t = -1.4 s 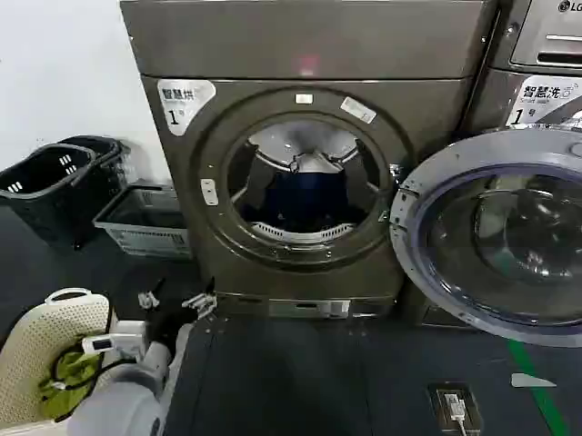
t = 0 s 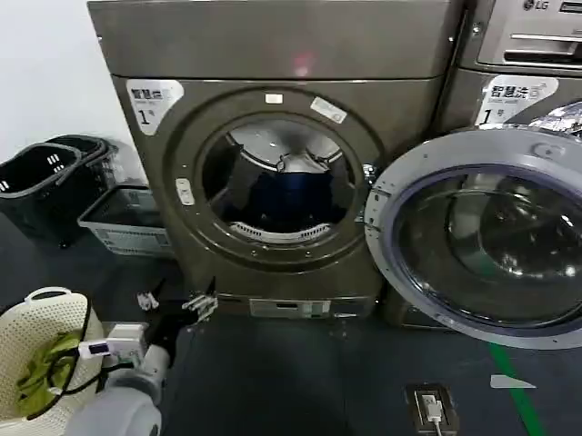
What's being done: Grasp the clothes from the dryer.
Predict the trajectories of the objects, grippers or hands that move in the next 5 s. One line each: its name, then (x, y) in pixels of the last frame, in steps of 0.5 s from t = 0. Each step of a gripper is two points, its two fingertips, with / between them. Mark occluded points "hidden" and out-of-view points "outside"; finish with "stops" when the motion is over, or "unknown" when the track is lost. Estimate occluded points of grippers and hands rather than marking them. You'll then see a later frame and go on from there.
dark blue garment: (292, 198) (280, 198) (270, 198) (268, 199) (266, 202) (267, 209) (266, 218) (265, 227) (265, 237) (263, 251) (261, 269)

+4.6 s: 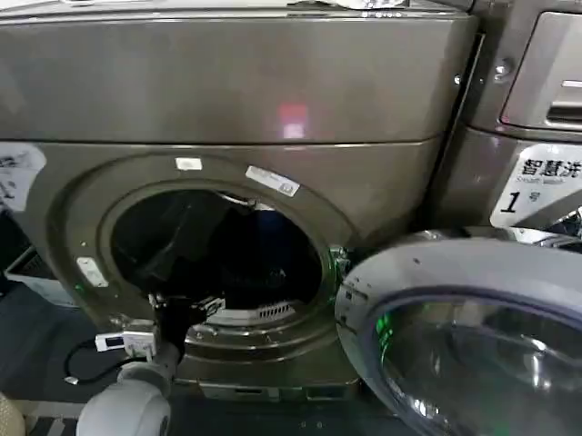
dark blue garment: (263, 254) (261, 272) (261, 272) (261, 272) (261, 272) (261, 272) (261, 272) (262, 274) (262, 273) (259, 271) (253, 267)
black two-finger gripper: (173, 275)/(221, 277) (174, 275)/(222, 278) (187, 260)/(234, 265) (208, 241)/(252, 247) (243, 252)/(264, 264) (237, 266)/(263, 274) (240, 278)/(258, 285) (244, 280)/(254, 284) (247, 274)/(253, 276) (250, 256)/(256, 259) (238, 241)/(244, 243)

